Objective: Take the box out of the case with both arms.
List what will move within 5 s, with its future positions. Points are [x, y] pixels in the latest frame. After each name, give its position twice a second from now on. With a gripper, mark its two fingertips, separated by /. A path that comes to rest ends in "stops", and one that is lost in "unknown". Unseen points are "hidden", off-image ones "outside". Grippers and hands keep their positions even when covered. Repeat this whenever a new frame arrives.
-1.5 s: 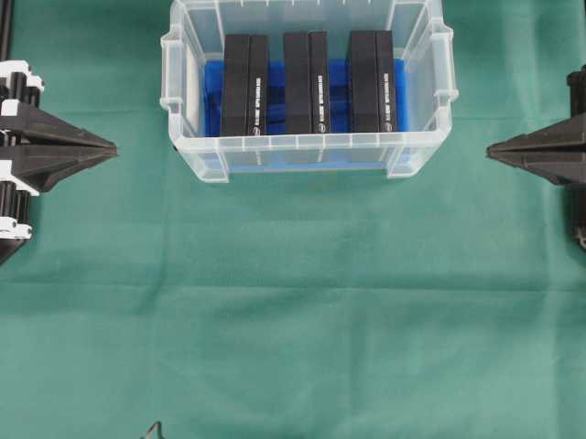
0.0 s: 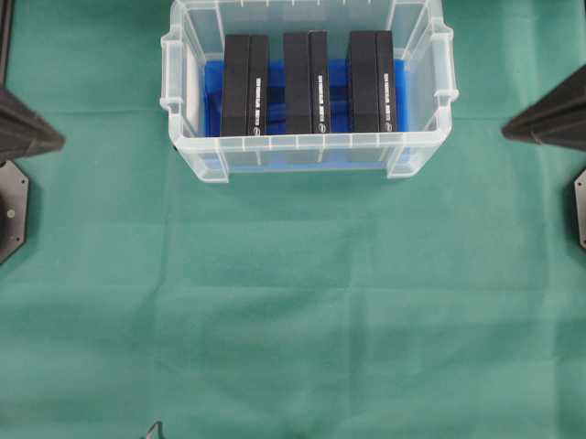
robot's left gripper: [60, 139]/[60, 147] outside outside outside outside/[4, 76] [10, 65]/[17, 66] outside/[49, 76] outside/[46, 68] [3, 69]/[79, 69] [73, 54]/[151, 59] [146, 41]/[222, 50]
robot's right gripper: [513, 142]/[513, 139] outside outside outside outside outside [551, 30]/outside [546, 21]/outside [513, 43]/outside [415, 41]/[488, 36] [358, 35]/[430, 30]

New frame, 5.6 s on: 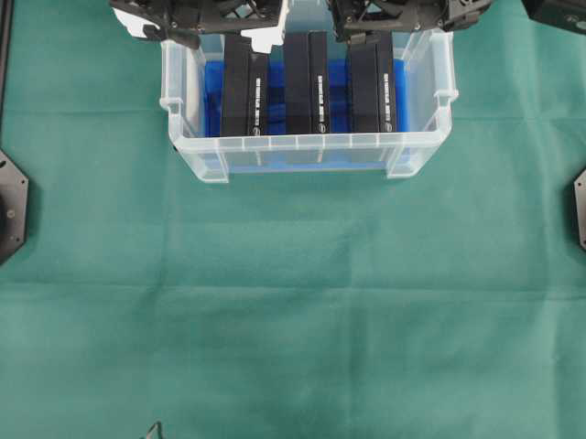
robot's left gripper: [189, 39]/[264, 49] [204, 39]/[278, 50] [205, 40]/[279, 50] [207, 41]/[280, 52] [205, 38]/[279, 50] [205, 38]/[278, 51] [205, 38]/[278, 50] [205, 36]/[278, 48] [207, 48]/[278, 60] [206, 74]/[272, 83] [210, 82]/[274, 89]
robot's right gripper: [346, 33]/[417, 28] [346, 34]/[417, 30] [345, 36]/[416, 31] [345, 36]/[415, 31] [345, 36]/[416, 31] [344, 38]/[415, 33] [348, 42]/[420, 37] [348, 44]/[419, 39] [347, 62]/[416, 57] [342, 78]/[407, 73] [340, 87]/[404, 82]

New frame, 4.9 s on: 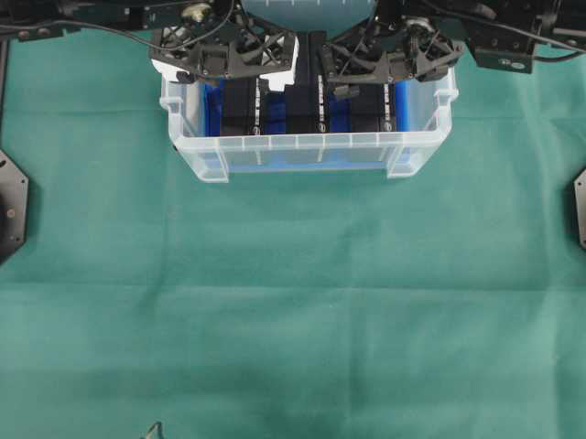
black box: [244, 97] [246, 97] [248, 97] [246, 97] [244, 96] [236, 95] [221, 72] [214, 42] [215, 21] stops
black box: [372, 94] [368, 94] [365, 94] [368, 94] [372, 93] [372, 92] [382, 61] [398, 24] [412, 7] [409, 9] [409, 11]
robot's left gripper: [209, 80]/[274, 87] [211, 87]/[274, 94] [208, 91]/[270, 99] [214, 95]/[259, 101] [214, 95]/[259, 101] [212, 95]/[257, 101] [188, 51]/[242, 59] outside/[240, 6] outside outside outside
robot's right gripper: [341, 87]/[405, 82] [342, 92]/[405, 87] [344, 97]/[407, 92] [359, 98]/[404, 95] [357, 96]/[401, 96] [351, 91]/[396, 91] [362, 38]/[414, 41] outside outside outside outside

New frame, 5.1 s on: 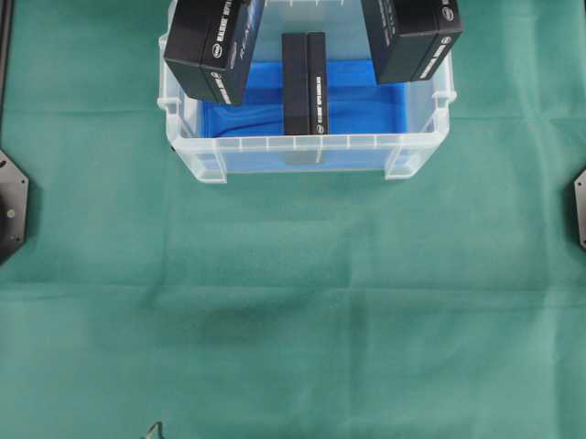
black box: [217, 22] [217, 23] [216, 24] [221, 54] [234, 133] [218, 240] [210, 281] stops
black box: [409, 11] [409, 11] [409, 11] [409, 46] [409, 130] [414, 240] [414, 282] stops
robot's left gripper: outside outside outside outside/[251, 0] [202, 106]/[268, 125] [176, 254]/[244, 274] [168, 264]/[236, 285] stops
robot's right gripper: outside outside outside outside [375, 119]/[443, 110] [395, 267]/[465, 258] [389, 280]/[458, 273] stops

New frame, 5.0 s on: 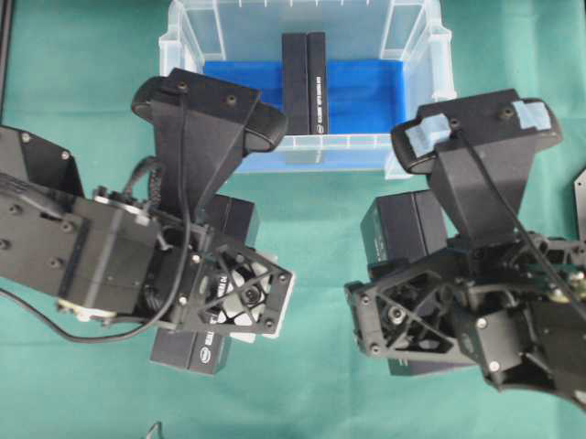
black box: [206, 284] [226, 287] [232, 300] [237, 312] [237, 321] [237, 327] stops
black box: [417, 282] [400, 286] [385, 295] [369, 304] [359, 312] [358, 320] stops
robot's left gripper: [170, 267]/[236, 287] [192, 281]/[250, 294] [196, 288]/[248, 295] [210, 314]/[259, 322] [206, 314]/[252, 324] [201, 317]/[266, 330] [201, 316]/[267, 327] [219, 320]/[288, 335] [190, 273]/[272, 297] [184, 247]/[270, 273] [182, 244]/[268, 271]
robot's right gripper: [392, 281]/[461, 274] [380, 287]/[442, 281] [364, 296]/[416, 296] [349, 307]/[398, 308] [346, 309]/[394, 309] [336, 310]/[402, 309] [336, 310]/[402, 309] [345, 303]/[415, 303] [379, 280]/[462, 272] [387, 261]/[475, 250] [385, 255]/[473, 244]

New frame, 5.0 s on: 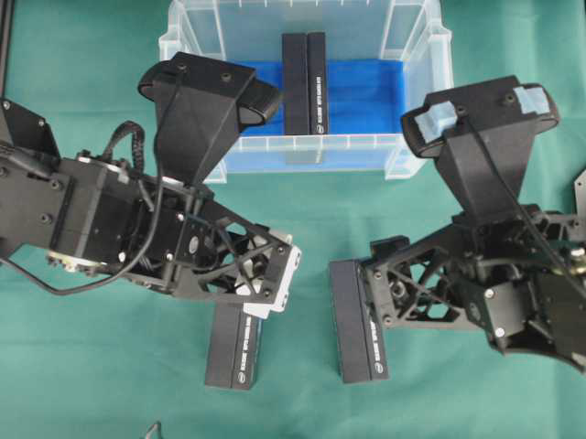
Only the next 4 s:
robot's left gripper: [182, 244]/[268, 271] [152, 238]/[237, 265] [42, 225]/[125, 245] outside/[67, 230] outside/[78, 214] [13, 121]/[93, 135] [32, 94]/[109, 108] stops
robot's right gripper: [385, 255]/[473, 244] [413, 250]/[502, 236] [503, 228]/outside [572, 206]/outside [572, 191]/outside [564, 99]/outside [557, 64]/outside stops

